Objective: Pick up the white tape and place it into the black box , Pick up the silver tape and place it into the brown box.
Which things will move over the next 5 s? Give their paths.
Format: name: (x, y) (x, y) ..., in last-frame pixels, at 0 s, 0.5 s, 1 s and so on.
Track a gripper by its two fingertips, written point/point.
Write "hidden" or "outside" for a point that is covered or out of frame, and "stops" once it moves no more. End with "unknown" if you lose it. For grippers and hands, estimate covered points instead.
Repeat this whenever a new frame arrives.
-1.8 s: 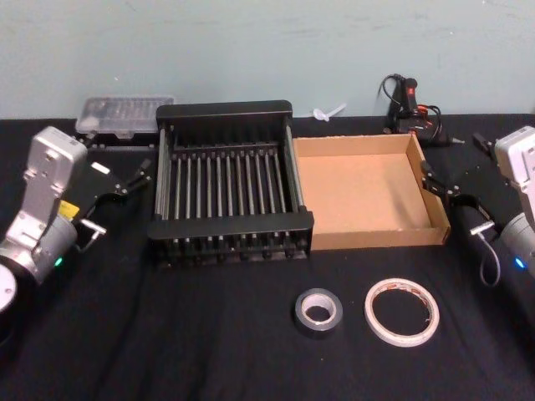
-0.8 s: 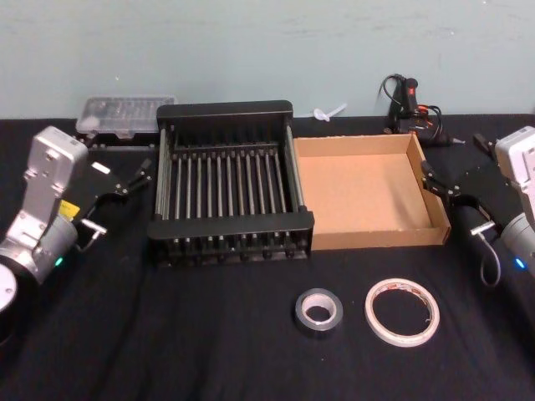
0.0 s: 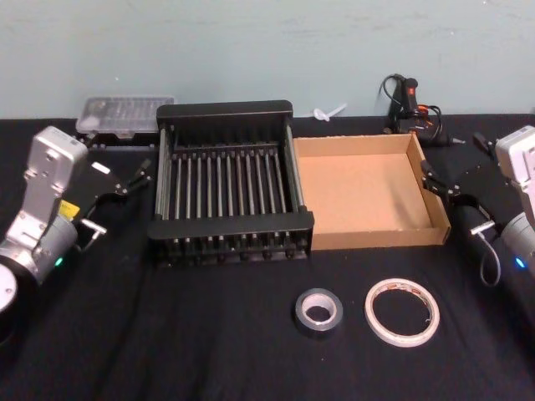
robot's right gripper: (425, 161)/(473, 137) (420, 165)/(468, 141) (413, 173)/(462, 149) (411, 213)/(459, 190) (417, 259)/(464, 236) (415, 293)/(459, 270) (415, 304)/(459, 282) (410, 306)/(453, 284) (408, 307)/(451, 285) (408, 307)/(451, 285) (414, 302)/(443, 288)

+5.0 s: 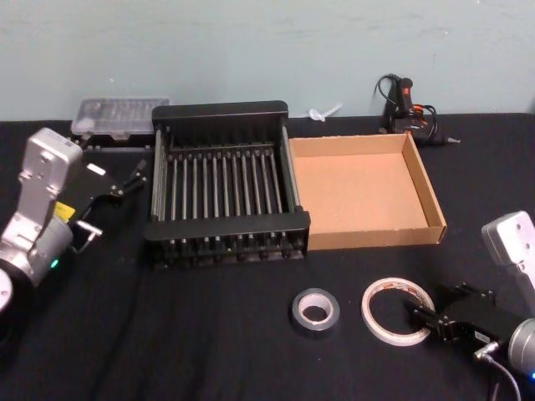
white tape roll: (400, 312) (404, 313) (407, 318) (407, 285) (406, 251) (392, 188) (348, 143) (292, 145) (237, 148) (239, 158) (252, 165)
robot's right gripper: (414, 302)/(443, 288) (426, 298)/(435, 294) (429, 297)/(434, 295) (429, 284)/(433, 282) (427, 231)/(432, 229) (418, 161)/(422, 158) (371, 120)/(375, 117) (295, 109)/(299, 106) (255, 122)/(259, 119) (255, 131)/(258, 127) (242, 139)/(268, 113)

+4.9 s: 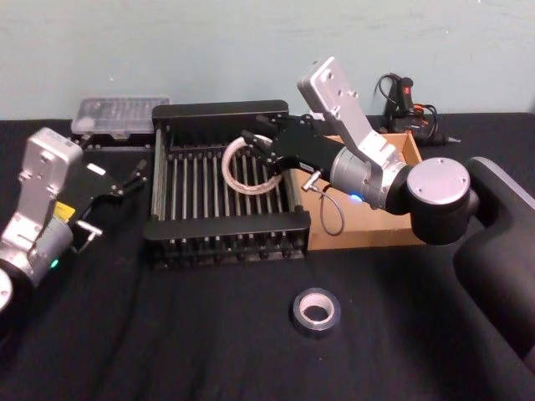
silver tape roll: (318, 313) (318, 313) (318, 313) (318, 313) (318, 313) (318, 313) (318, 313) (318, 313) (318, 313) (320, 309) (324, 296)
robot's right gripper: (249, 133)/(261, 121) (238, 144)/(273, 110) (254, 137)/(290, 103) (317, 147)/(357, 113) (343, 227)/(381, 193) (328, 285)/(362, 251) (315, 297)/(348, 261) (314, 300)/(345, 265) (313, 302)/(344, 267) (316, 298)/(340, 271) (327, 286)/(333, 279)

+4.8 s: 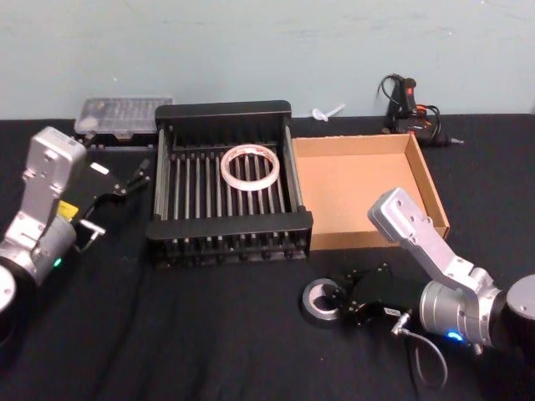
silver tape roll: (324, 303) (324, 285) (355, 207) (351, 180) (346, 154) (348, 165) (351, 176) stops
robot's right gripper: (327, 287)/(333, 281) (330, 268)/(336, 262) (364, 195)/(371, 189) (371, 142)/(379, 138) (357, 143)/(364, 140) (355, 147)/(363, 144) (346, 149)/(370, 139) (338, 152)/(378, 136) (341, 141)/(383, 126) (371, 160)/(417, 137) (380, 196)/(427, 174)

